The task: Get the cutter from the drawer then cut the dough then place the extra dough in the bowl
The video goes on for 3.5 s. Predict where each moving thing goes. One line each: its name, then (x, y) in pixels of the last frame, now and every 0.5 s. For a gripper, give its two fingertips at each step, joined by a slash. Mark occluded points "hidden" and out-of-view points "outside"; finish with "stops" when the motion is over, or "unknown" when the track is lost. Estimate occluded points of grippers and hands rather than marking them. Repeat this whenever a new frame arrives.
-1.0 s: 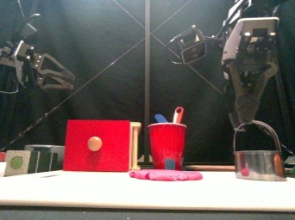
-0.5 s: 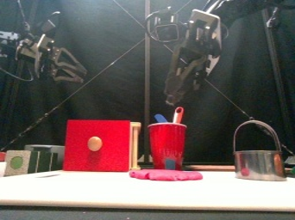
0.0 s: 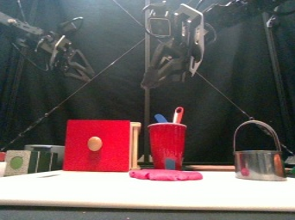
left gripper: (94, 75)/(90, 81) (110, 89)/(107, 93) (117, 116)/(115, 118) (112, 126)/(109, 127) stops
right gripper: (142, 86)/(145, 88) (130, 93)/(134, 96) (119, 98)/(124, 101) (96, 113)/(101, 116) (84, 131)/(88, 133) (82, 146)/(87, 148) (86, 148)/(91, 149) (91, 149)/(94, 151)

